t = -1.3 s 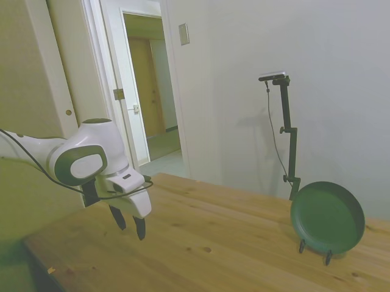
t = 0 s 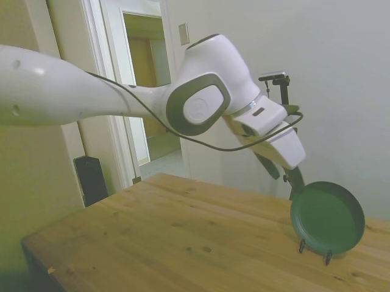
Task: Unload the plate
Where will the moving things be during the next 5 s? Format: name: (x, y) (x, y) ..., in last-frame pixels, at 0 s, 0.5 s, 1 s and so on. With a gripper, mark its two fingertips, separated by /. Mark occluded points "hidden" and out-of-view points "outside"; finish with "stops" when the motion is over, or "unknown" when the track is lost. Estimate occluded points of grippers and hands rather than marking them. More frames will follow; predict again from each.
green plate: (328, 218) (328, 218) (328, 218) (328, 218) (328, 218) (328, 218) (331, 219) (339, 217) (338, 197) (313, 162) (250, 181)
black wire plate stand: (324, 227) (324, 227) (324, 227) (324, 227) (324, 227) (324, 227) (326, 228) (335, 231) (343, 232) stops
gripper: (300, 190)/(278, 177) (302, 173)/(280, 161) (312, 173)/(290, 157) (319, 189)/(298, 173) (321, 193)/(301, 178) (326, 194)/(306, 179) (324, 193)/(312, 184) (321, 191)/(315, 187) (317, 178)/(317, 178) (288, 135)/(288, 135) (233, 158)/(233, 158)

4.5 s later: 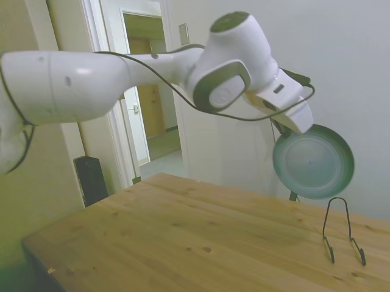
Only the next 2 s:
green plate: (313, 162) (250, 181) (252, 239) (258, 245) (258, 248)
gripper: (288, 135)/(288, 135) (233, 158)/(233, 158) (235, 211)/(235, 211) (243, 220)/(243, 220) (244, 216)/(244, 216)

